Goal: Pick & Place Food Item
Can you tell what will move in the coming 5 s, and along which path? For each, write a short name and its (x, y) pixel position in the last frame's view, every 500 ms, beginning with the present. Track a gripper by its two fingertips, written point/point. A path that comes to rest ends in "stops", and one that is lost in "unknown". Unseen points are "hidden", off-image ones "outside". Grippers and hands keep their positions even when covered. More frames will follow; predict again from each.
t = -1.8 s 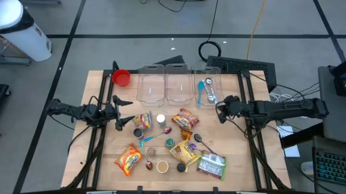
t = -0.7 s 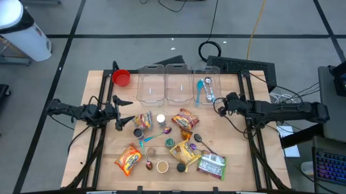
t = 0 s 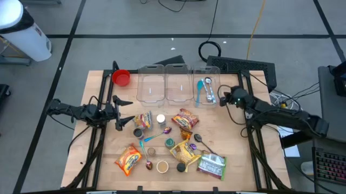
black spoon: (203, 143) (203, 143) (203, 143) (203, 143) (203, 143) (203, 143) (203, 143) (203, 142) (203, 142) (206, 140) (205, 131)
robot's right gripper: (224, 93)/(224, 93) (223, 89)/(223, 89) (221, 86)/(221, 86) (220, 82)/(220, 82) (215, 92)/(215, 92) (207, 126)/(207, 120) (201, 141)/(202, 134) (203, 147)/(204, 140) (209, 139)/(210, 137) (209, 138)/(209, 138) (207, 134)/(207, 133)

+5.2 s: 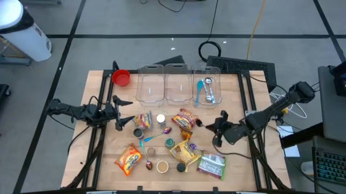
black spoon: (204, 127) (201, 108) (203, 88) (205, 82) (204, 84) (203, 87) (202, 90) stops
robot's right gripper: (206, 126)/(206, 126) (200, 110)/(201, 109) (204, 87)/(204, 87) (205, 83)/(205, 83) (206, 85)/(206, 84) (206, 86)/(206, 86) (204, 86)/(207, 84) (197, 90)/(199, 87) (197, 123)/(196, 120) (191, 139)/(190, 134) (194, 137)/(194, 129)

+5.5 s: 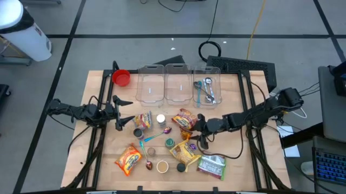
small orange snack packet: (186, 134) (185, 135) (197, 134) (197, 134) (197, 134) (197, 134) (196, 132) (193, 128) (190, 125) stops
robot's left gripper: (133, 103)/(135, 116) (133, 103)/(135, 116) (132, 101)/(132, 113) (132, 101)/(132, 113) (132, 101)/(132, 112) (132, 101)/(132, 112) (132, 101)/(132, 112) (132, 98)/(131, 110) (158, 107)/(159, 123) (187, 115)/(187, 130) (190, 119)/(190, 127)
robot's right gripper: (188, 137)/(188, 131) (189, 132)/(189, 131) (195, 128)/(195, 128) (206, 132)/(206, 128) (204, 135)/(204, 129) (200, 136)/(200, 131) (200, 134)/(200, 133) (200, 128)/(200, 127) (192, 123)/(192, 123) stops

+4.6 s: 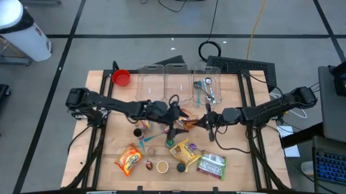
small orange snack packet: (189, 124) (189, 124) (188, 121) (183, 108) (174, 81) (172, 73) (162, 70) (150, 70) (144, 75) stops
robot's left gripper: (189, 117)/(188, 131) (189, 119)/(189, 125) (189, 119)/(189, 119) (182, 104)/(182, 104) (171, 75)/(171, 75) (167, 70)/(167, 70) (167, 68)/(167, 68) (145, 71)/(145, 71) (142, 74)/(142, 74) (142, 75)/(143, 75) (142, 74)/(147, 77)
robot's right gripper: (192, 124)/(192, 124) (193, 124)/(193, 124) (193, 124)/(193, 124) (198, 125)/(198, 119) stops

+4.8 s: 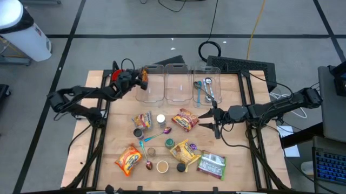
white-capped shaker: (161, 121) (161, 121) (161, 121) (161, 121) (161, 121) (161, 119) (159, 106) (151, 79) (151, 70) (151, 73) (149, 74)
robot's left gripper: (140, 73)/(144, 74) (149, 83)/(152, 89) (157, 107)/(158, 116) (161, 111)/(164, 122) (161, 113)/(163, 123) (161, 115)/(163, 122) (157, 98)/(160, 105) (147, 71)/(152, 77) (147, 66)/(153, 70) (147, 69)/(153, 71) (144, 68)/(151, 70)

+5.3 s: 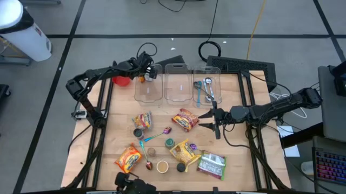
red and yellow snack bag: (185, 120) (185, 120) (185, 120) (185, 120) (185, 120) (185, 119) (185, 119) (186, 121) (187, 128) (188, 128) (193, 131)
robot's left gripper: (141, 68)/(152, 72) (142, 62)/(154, 67) (162, 77)/(169, 89) (161, 89)/(164, 103) (159, 90)/(161, 103) (159, 90)/(162, 103) (159, 90)/(162, 103) (159, 90)/(162, 102) (169, 96)/(171, 105) (175, 106)/(176, 112) (179, 107)/(179, 114)

